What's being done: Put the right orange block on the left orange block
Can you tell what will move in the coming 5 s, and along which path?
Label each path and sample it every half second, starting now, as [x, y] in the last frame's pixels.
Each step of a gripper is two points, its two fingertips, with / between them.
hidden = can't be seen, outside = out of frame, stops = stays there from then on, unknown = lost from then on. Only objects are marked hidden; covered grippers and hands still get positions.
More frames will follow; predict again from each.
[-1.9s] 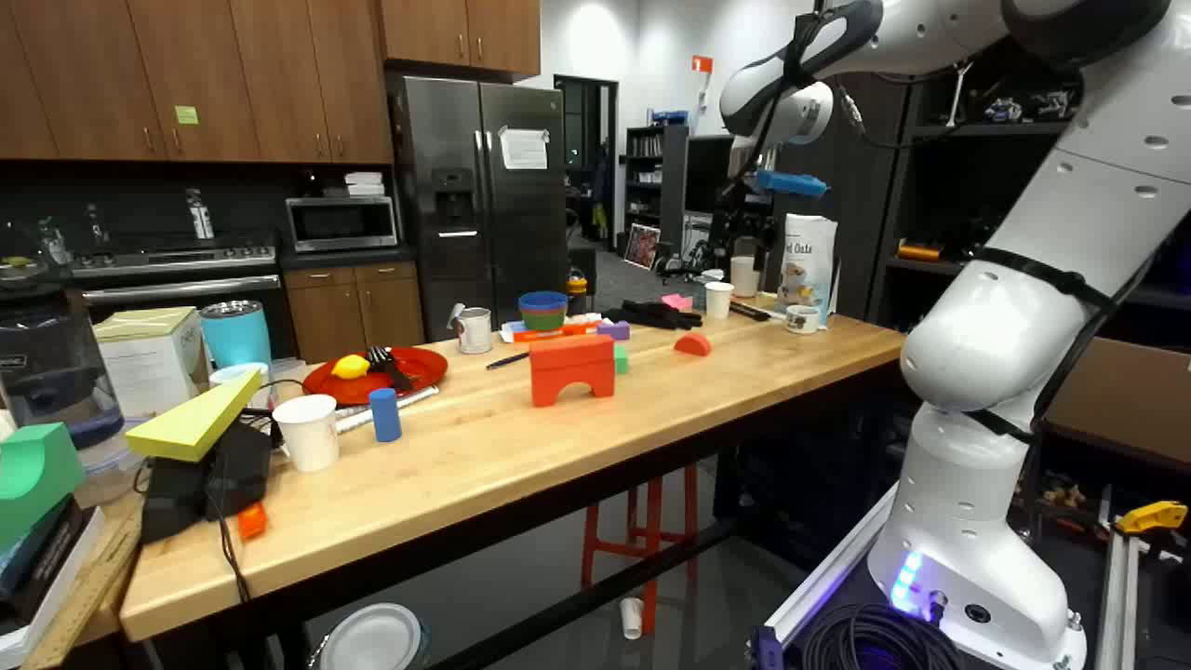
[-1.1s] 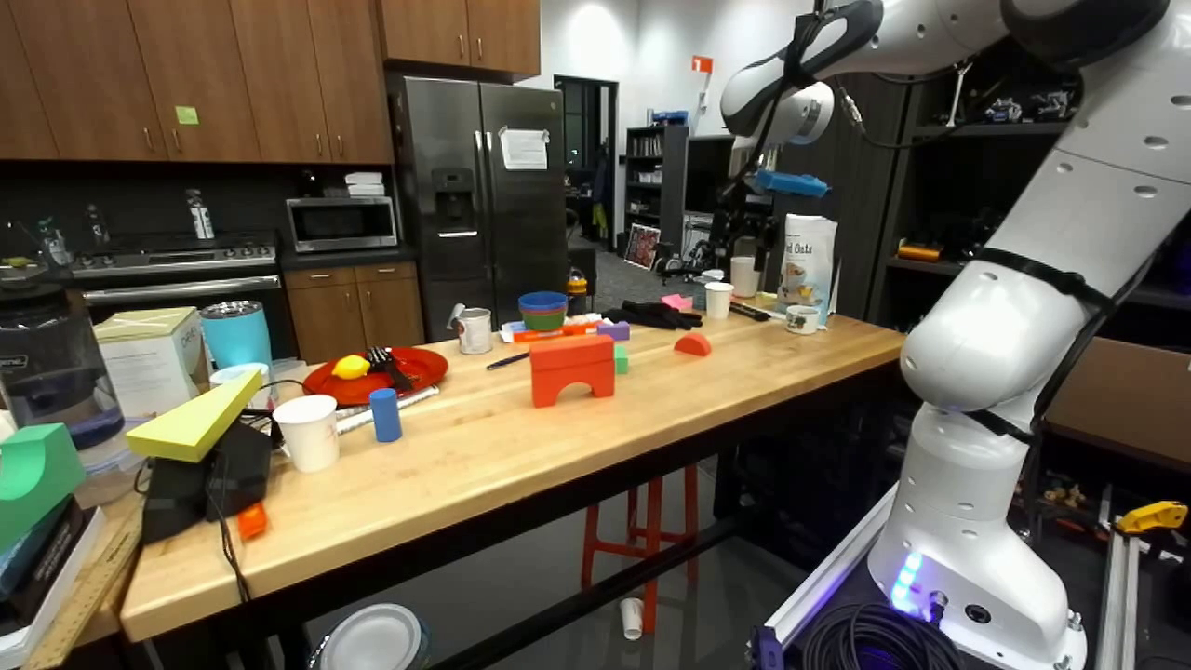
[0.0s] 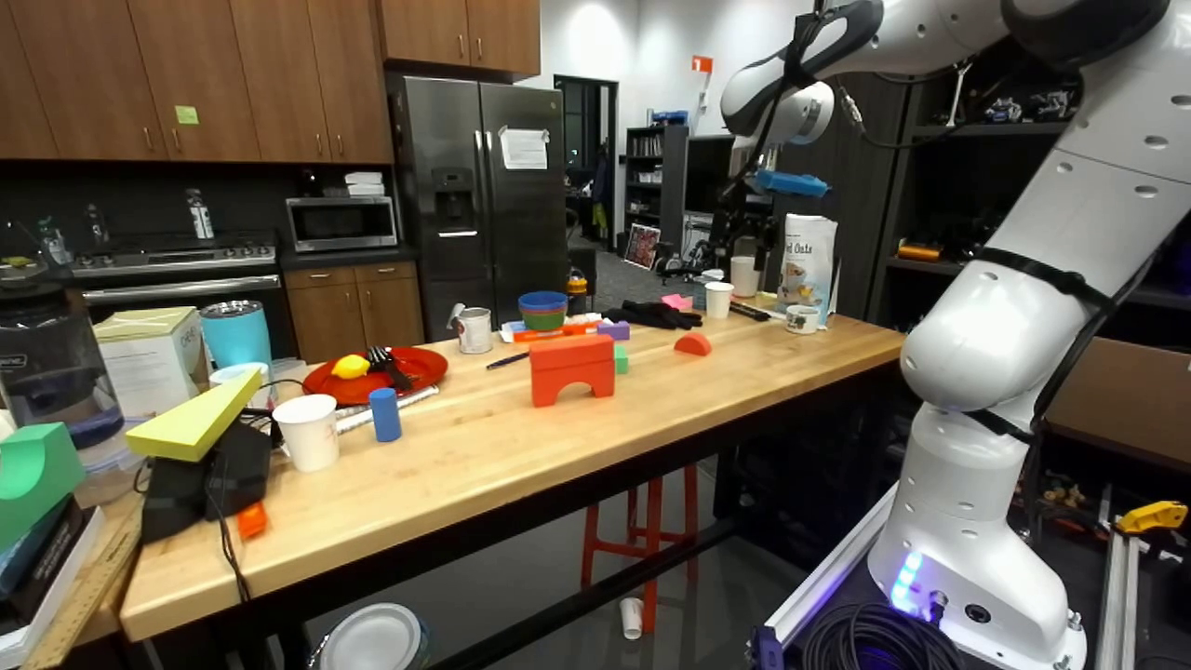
gripper: [757, 272]/[724, 271] [793, 266]/[764, 276] [775, 260]/[758, 276] [739, 282]/[726, 293] [733, 287]/[721, 297] [727, 287]/[717, 300] [721, 304]/[709, 313] [720, 305]/[707, 314] [714, 312]/[701, 321] [712, 320]/[700, 329] [711, 326]/[699, 334]

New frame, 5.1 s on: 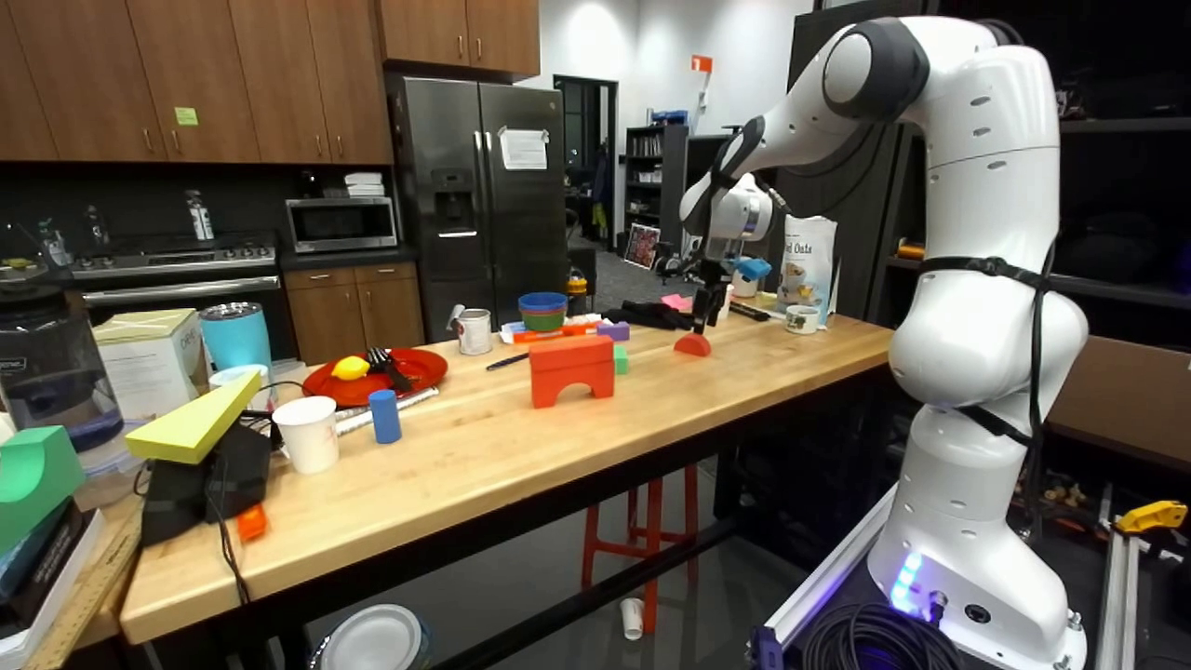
small orange semicircular block: [692, 344] [692, 344] [692, 344] [692, 344] [690, 346] [692, 342] [702, 318] [710, 271] [718, 253] [723, 241] [723, 235]
gripper: [710, 327]/[699, 334] [706, 332]/[695, 339] [704, 335]/[693, 343] [704, 338]/[693, 345] [702, 345]/[696, 349] [701, 345]/[696, 348] [714, 314]/[711, 320] [724, 267]/[723, 274] [732, 250]/[731, 258] [743, 234]/[743, 244] [734, 233]/[735, 244]

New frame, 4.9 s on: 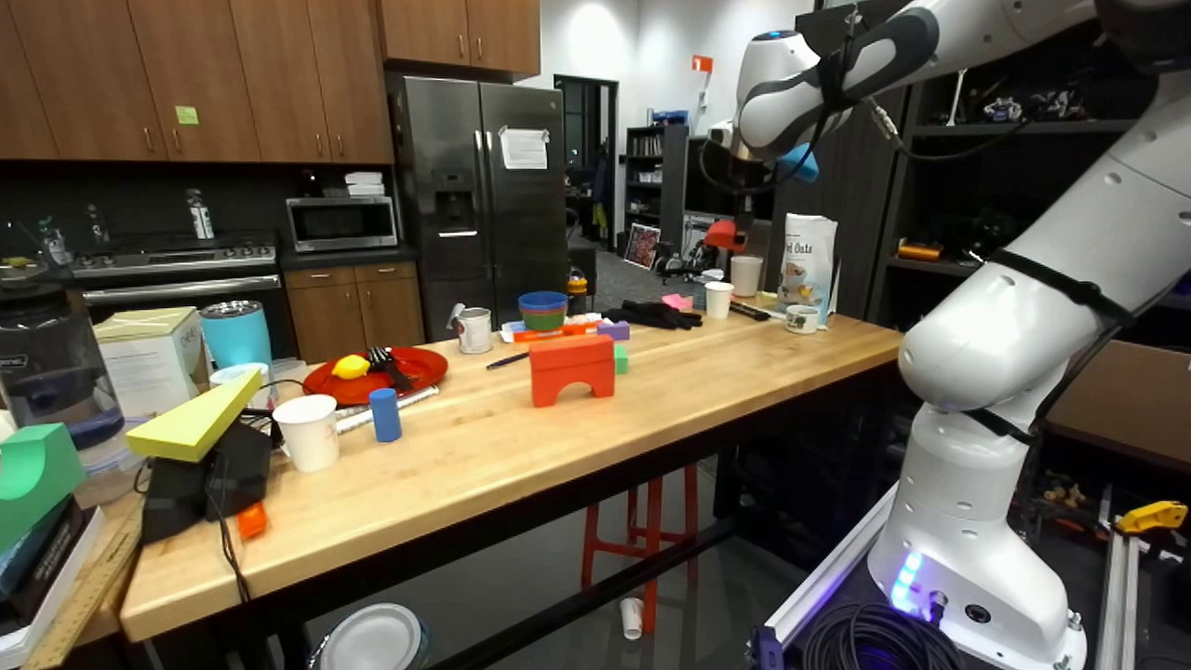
small orange semicircular block: [726, 234] [716, 238] [710, 248] [706, 245] [705, 244] [705, 244] [701, 239] [671, 215] [614, 194] [577, 218] [579, 243]
gripper: [737, 232]/[738, 243] [727, 232]/[730, 244] [721, 243]/[726, 255] [716, 240]/[722, 252] [715, 239]/[722, 251] [715, 239]/[722, 251] [716, 239]/[722, 251] [680, 205]/[687, 217] [622, 189]/[632, 201] [583, 215]/[596, 226] [582, 238]/[597, 247]

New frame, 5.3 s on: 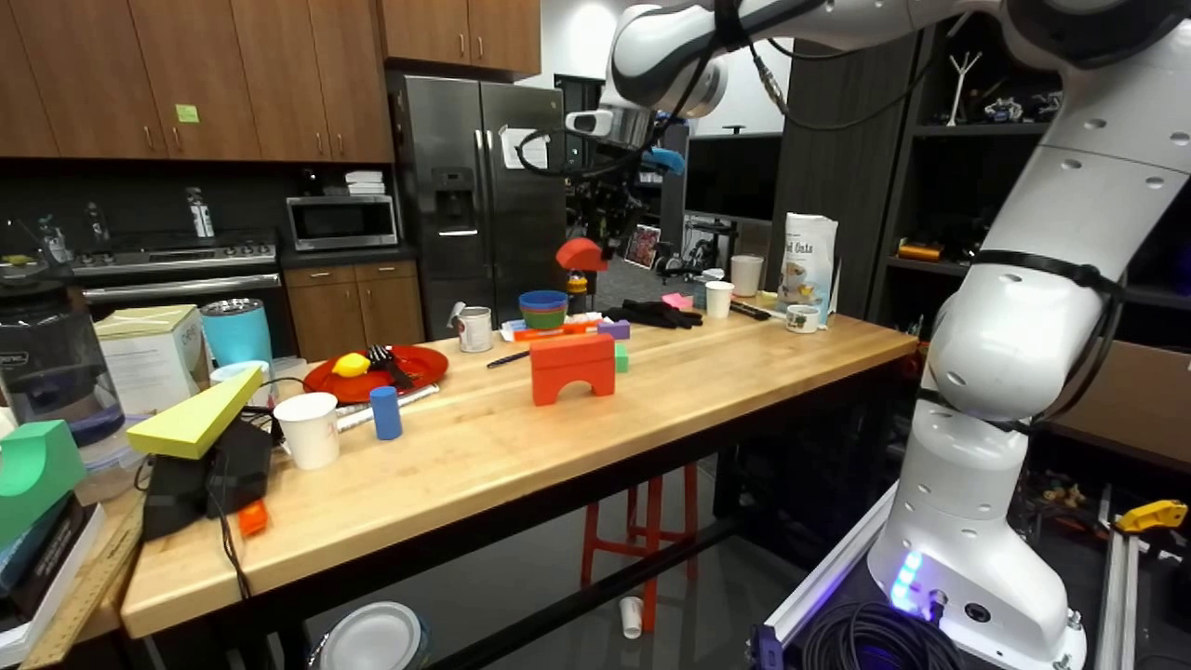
small orange semicircular block: [581, 257] [582, 264] [575, 266] [564, 275] [560, 288] [562, 298] [565, 309] [567, 321] [577, 325] stops
gripper: [589, 255]/[605, 262] [589, 262]/[605, 267] [581, 263]/[596, 268] [570, 273]/[586, 277] [567, 288]/[583, 290] [570, 298]/[585, 299] [574, 309]/[588, 310] [576, 320]/[589, 321] [583, 325]/[596, 325] [590, 317]/[604, 317] [583, 314]/[597, 315]

